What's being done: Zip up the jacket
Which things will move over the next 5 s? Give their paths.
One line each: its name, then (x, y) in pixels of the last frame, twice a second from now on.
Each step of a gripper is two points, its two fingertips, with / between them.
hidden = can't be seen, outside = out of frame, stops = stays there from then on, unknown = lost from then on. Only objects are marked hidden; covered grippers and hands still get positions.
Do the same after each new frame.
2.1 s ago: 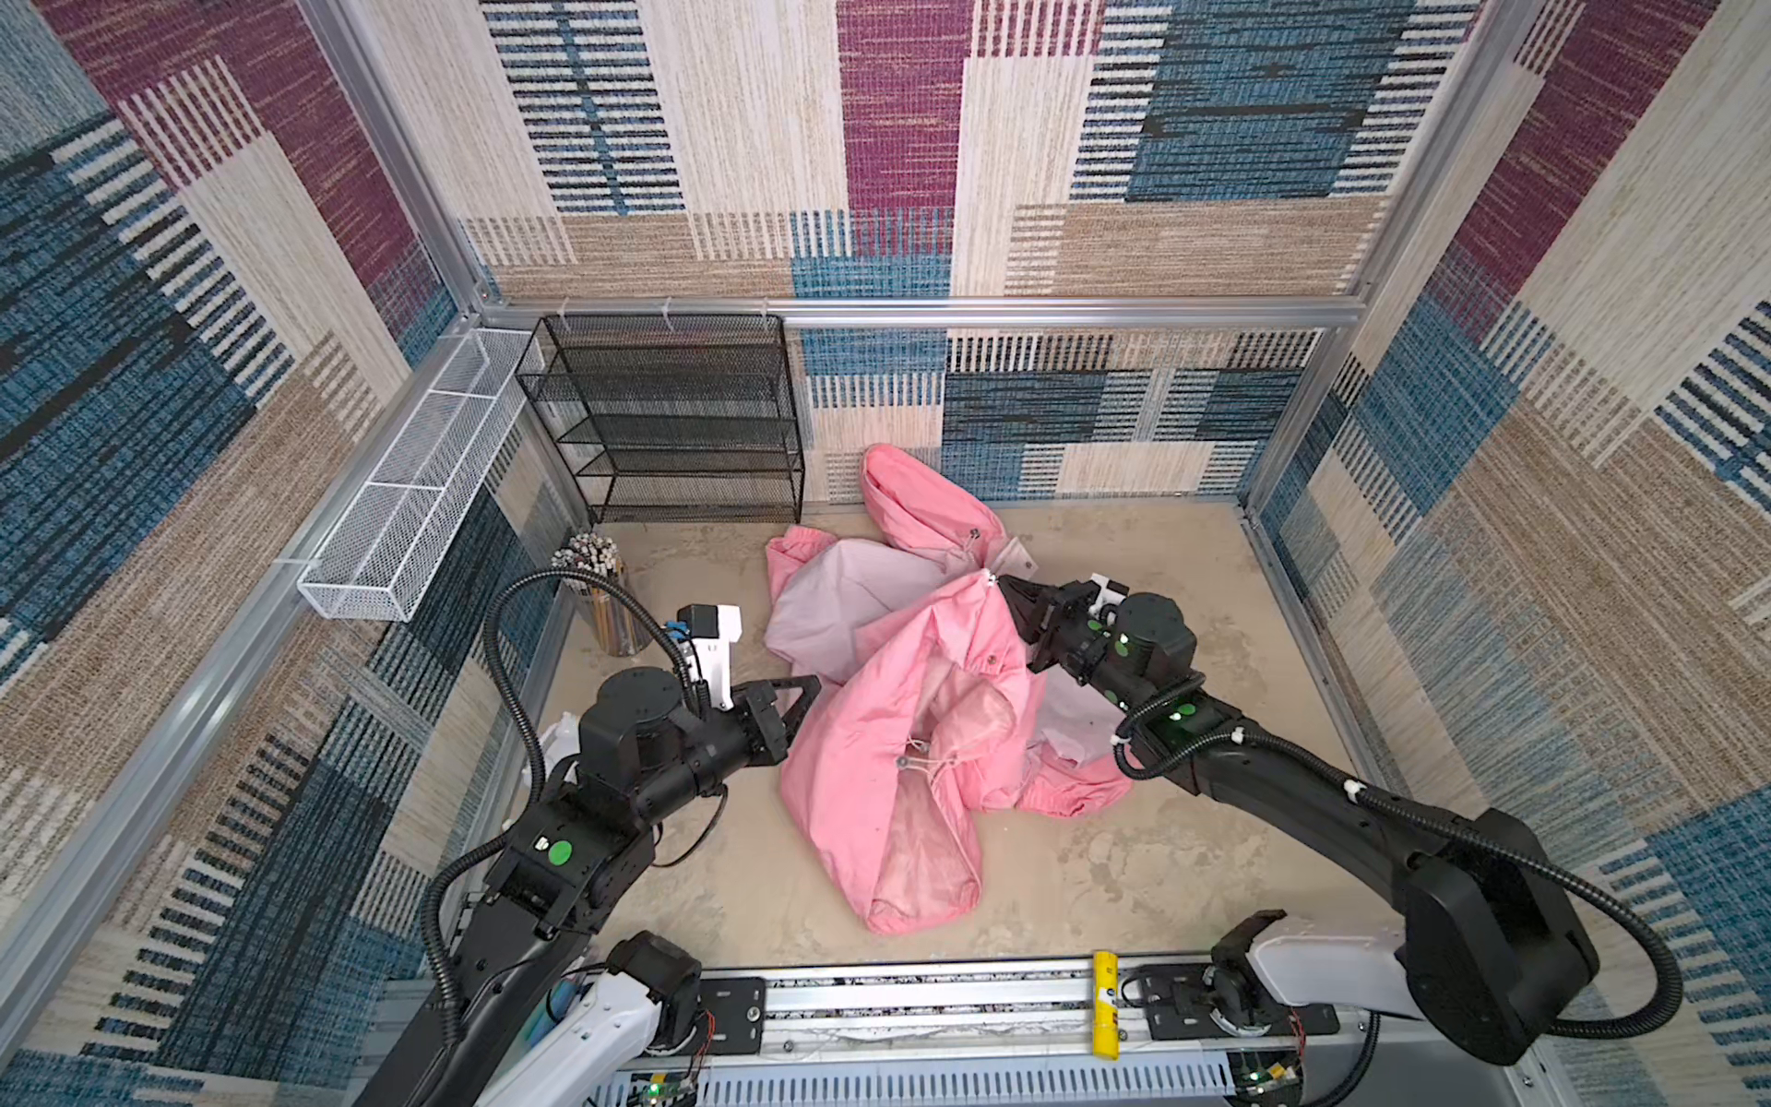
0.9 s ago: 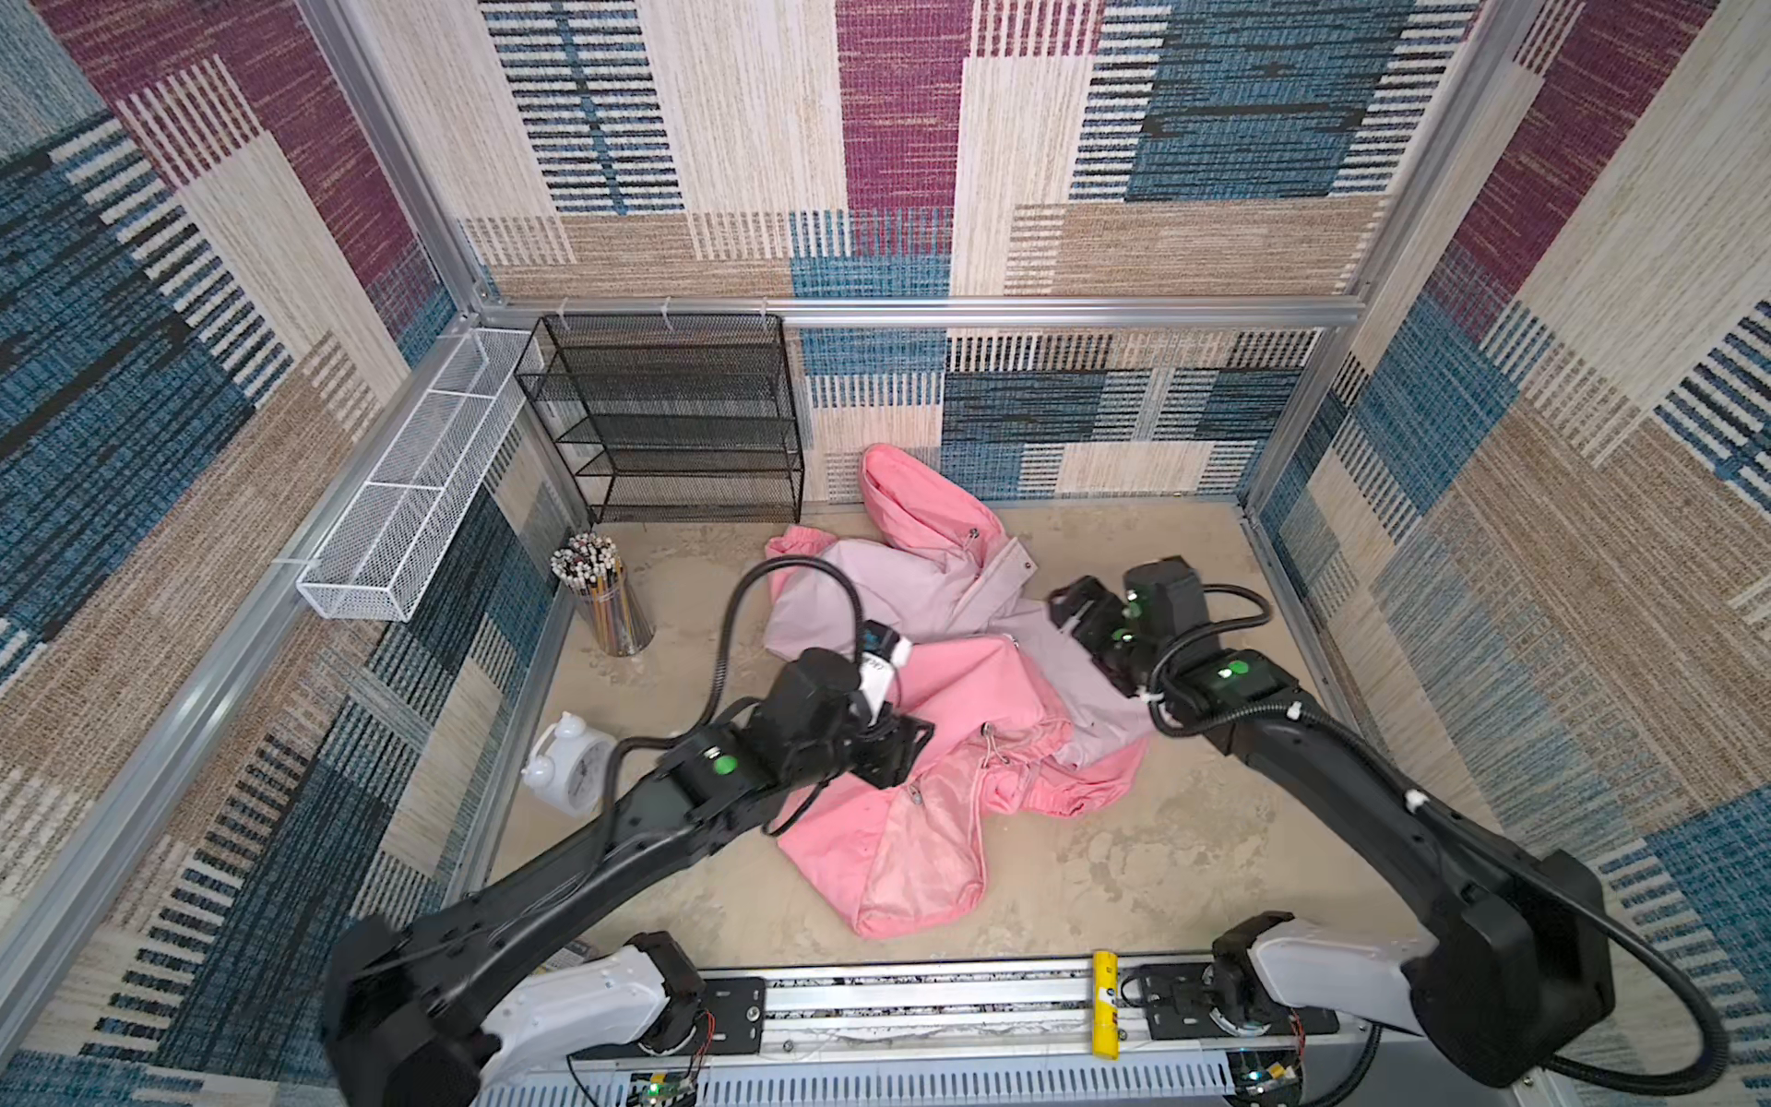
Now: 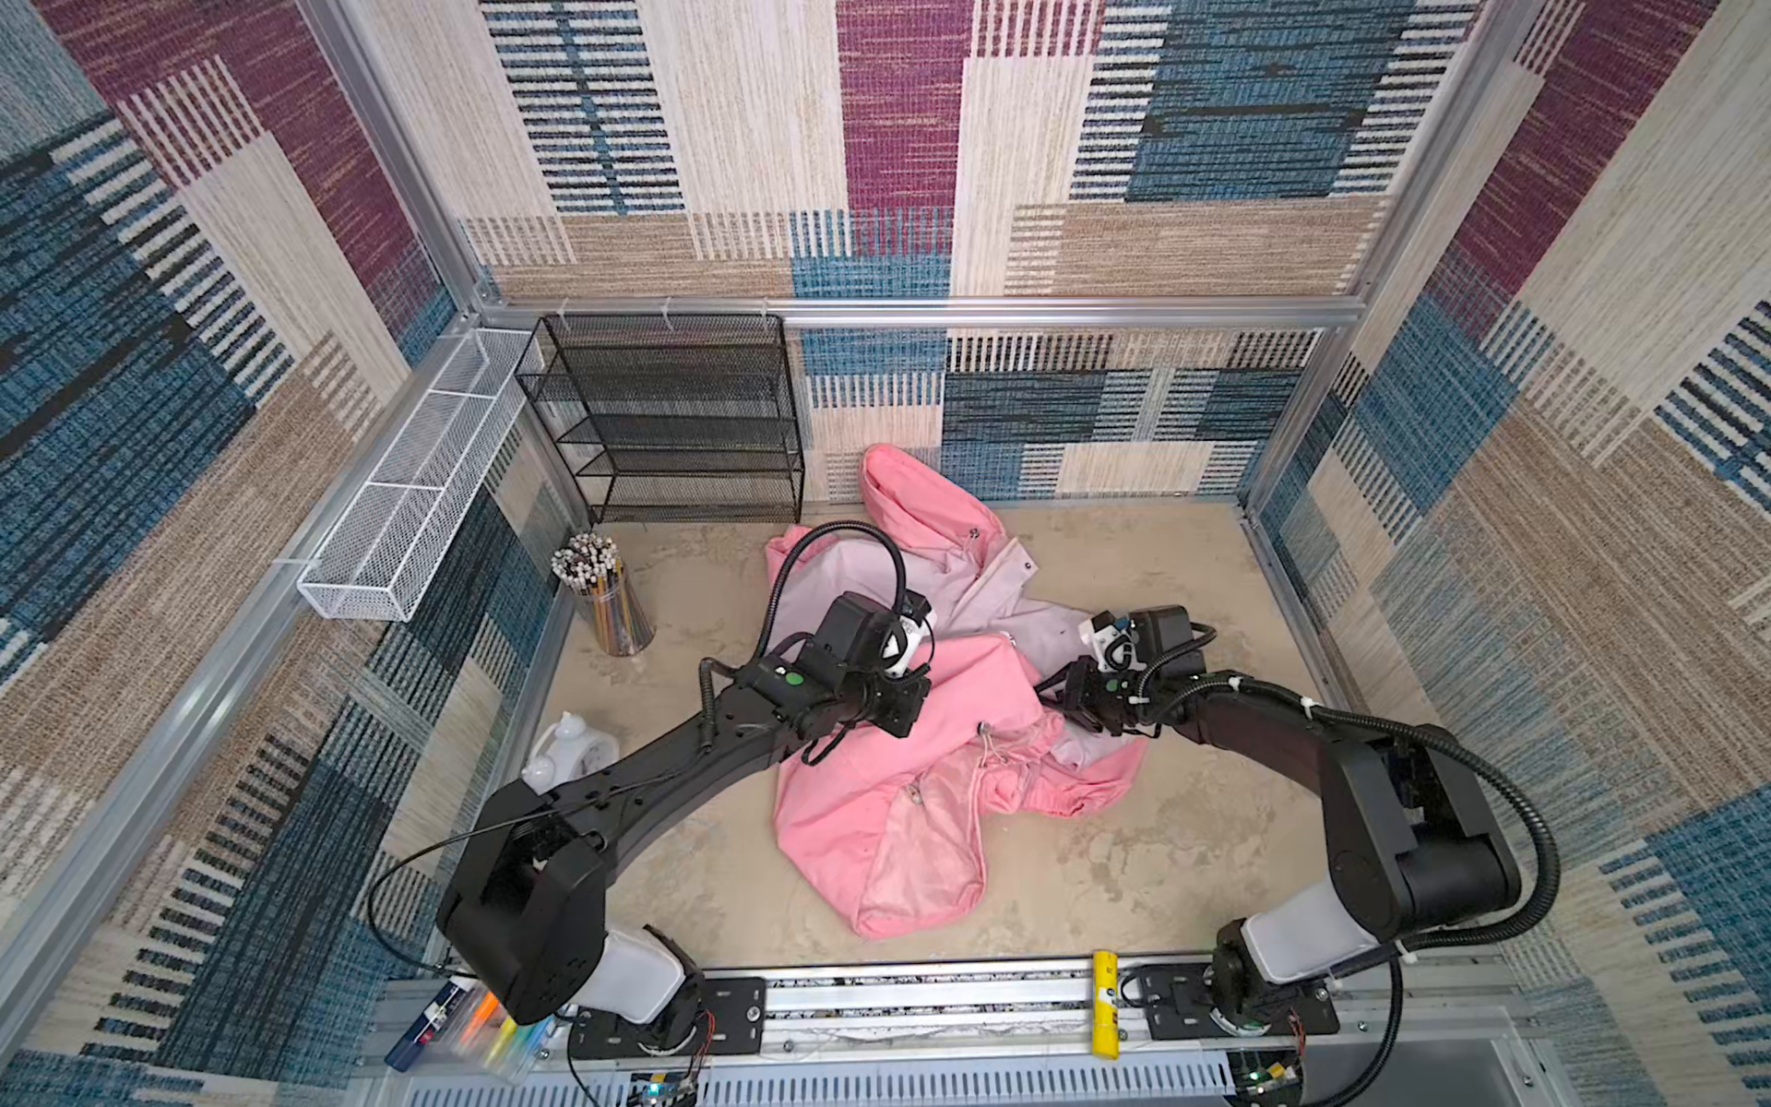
pink and lilac jacket: (935, 686) (939, 686) (942, 680) (961, 636) (933, 676) stops
robot's left gripper: (922, 691)/(923, 692) (917, 705)/(955, 733) (938, 693)/(940, 695) (867, 506)/(867, 507) (749, 629)/(790, 645) (746, 796)/(787, 759) (742, 789)/(770, 746) (731, 788)/(752, 742) (737, 787)/(754, 743) (753, 763)/(767, 722) (780, 715)/(791, 685)
robot's right gripper: (1031, 693)/(1042, 702) (1036, 652)/(1038, 654) (1042, 631)/(1044, 632) (1030, 536)/(1032, 537) (927, 681)/(969, 696) (934, 648)/(974, 663) (839, 666)/(881, 656) (778, 685)/(818, 664) (791, 716)/(805, 711) (822, 677)/(824, 678) (813, 652)/(815, 654)

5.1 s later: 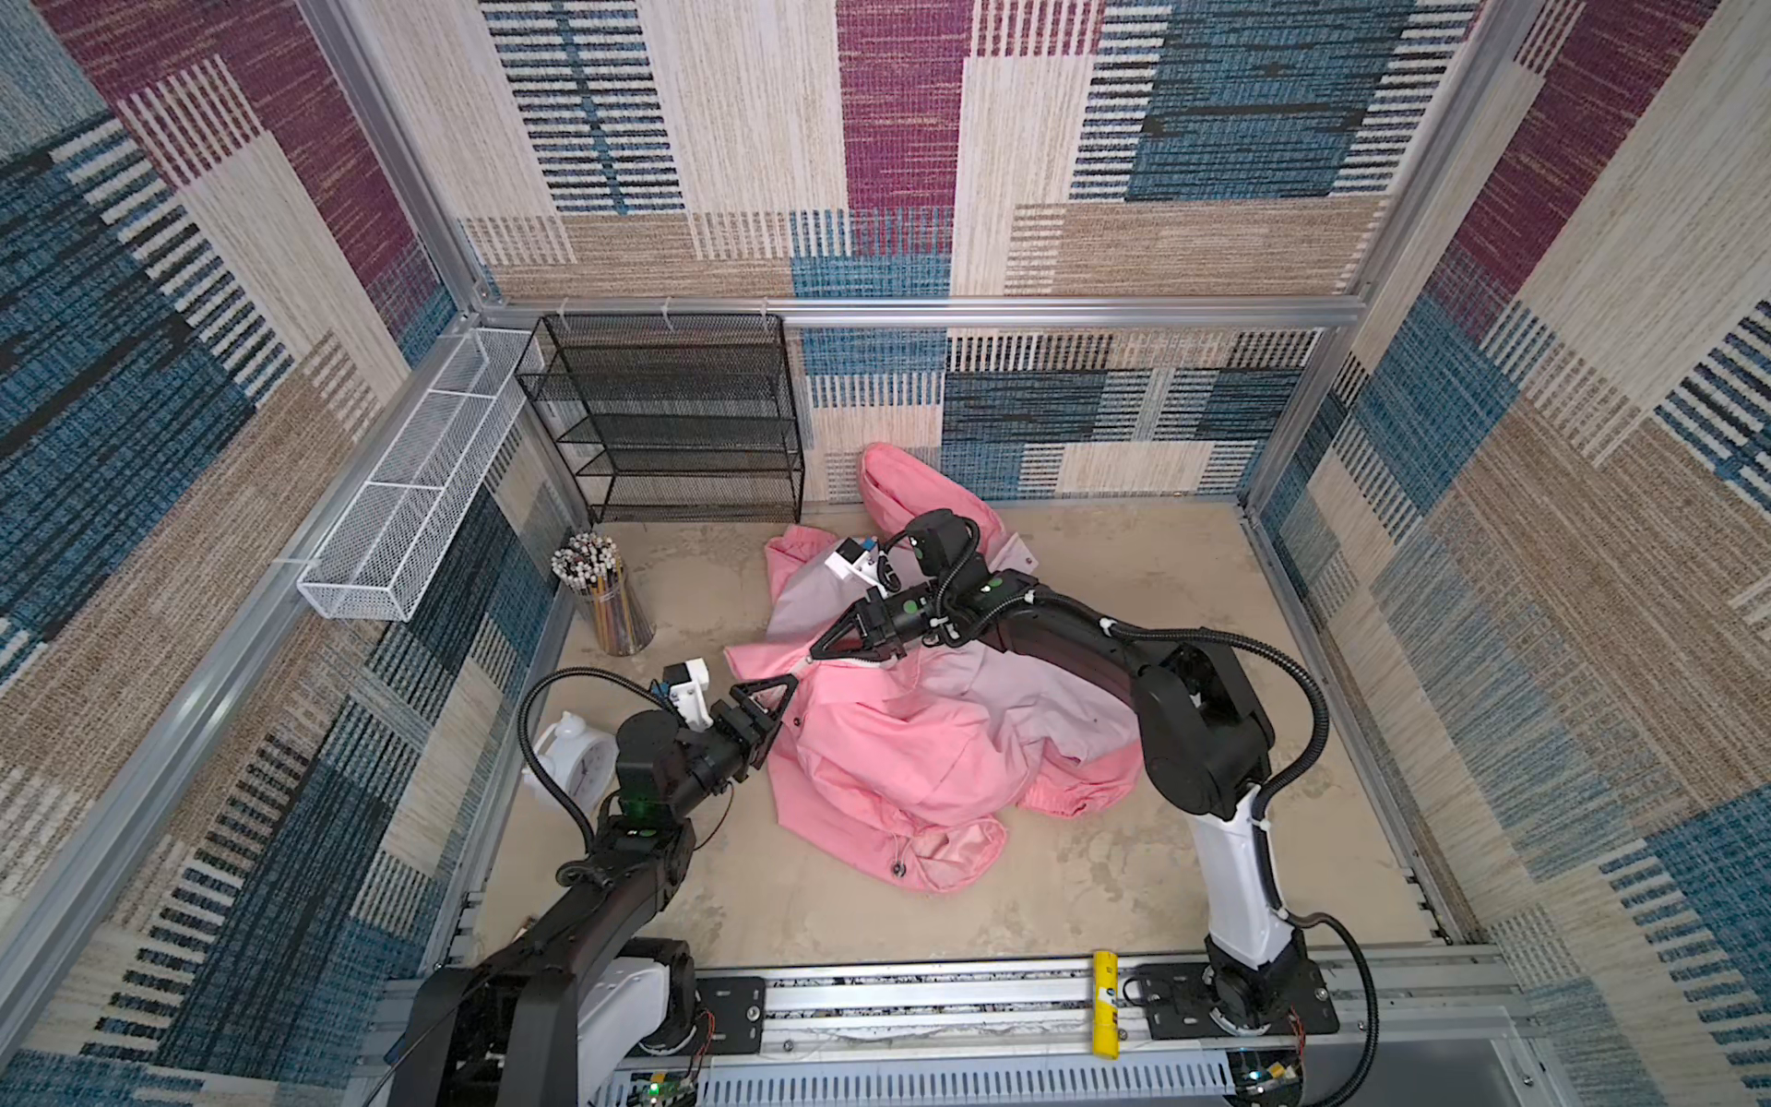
robot's left gripper: (783, 707)/(793, 680) (803, 653)/(804, 650) (798, 702)/(799, 699) (797, 704)/(798, 701) (798, 707)/(799, 704) (798, 709)/(800, 707) (799, 711)/(800, 708) (798, 712)/(799, 709) (790, 716)/(792, 713) (738, 732)/(741, 728) (684, 741)/(688, 736)
robot's right gripper: (813, 654)/(815, 655) (826, 629)/(838, 635) (799, 603)/(835, 594) (814, 659)/(851, 636) (808, 689)/(837, 665) (823, 675)/(834, 665) (828, 666)/(830, 664) (827, 668)/(829, 666) (847, 665)/(849, 664) (904, 649)/(906, 648) (979, 597)/(981, 597)

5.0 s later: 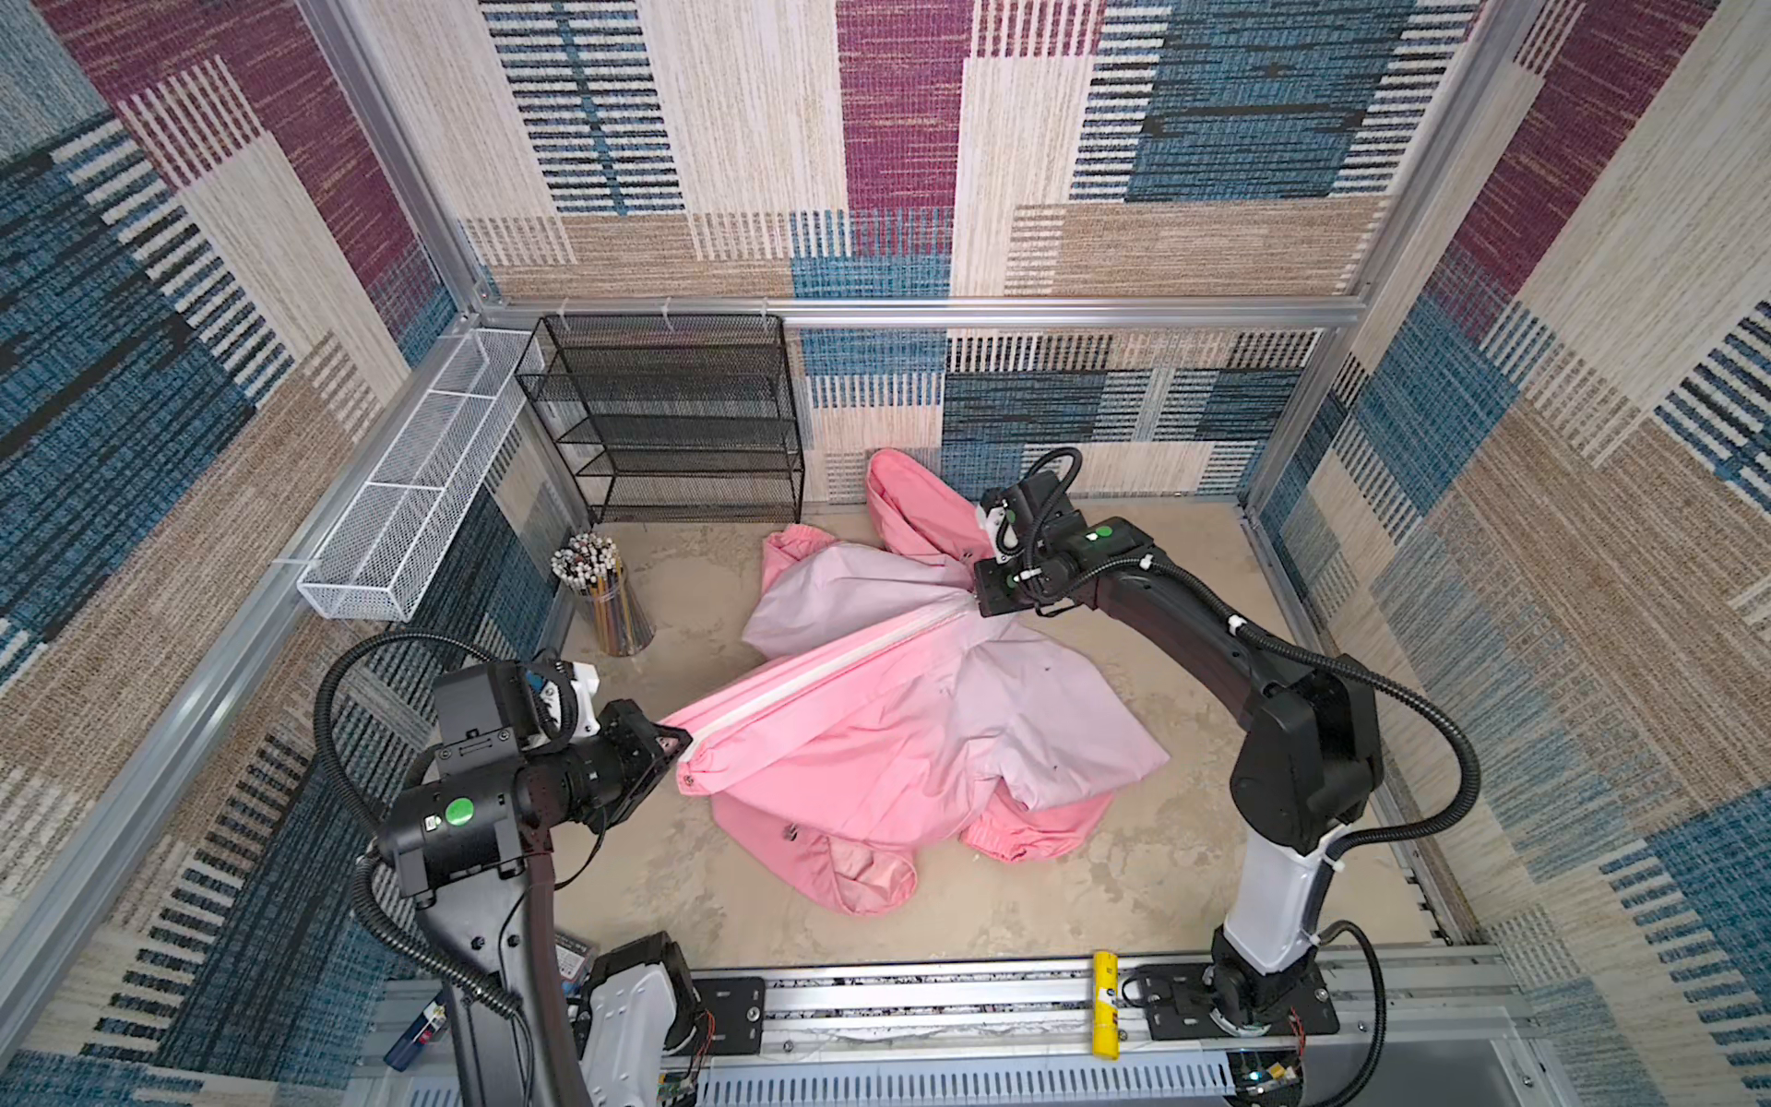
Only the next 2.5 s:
pink and lilac jacket: (919, 703) (938, 695) (972, 669) stops
robot's left gripper: (682, 741)/(686, 737) (686, 752)/(690, 748) (676, 712)/(738, 673) (654, 707)/(723, 692) (665, 658)/(733, 652) (665, 664)/(732, 659)
robot's right gripper: (986, 592)/(988, 592) (1058, 527)/(1060, 527) (1080, 458)/(1147, 455) (1132, 672)/(1205, 674) (1143, 642)/(1215, 643) (1141, 641)/(1212, 640)

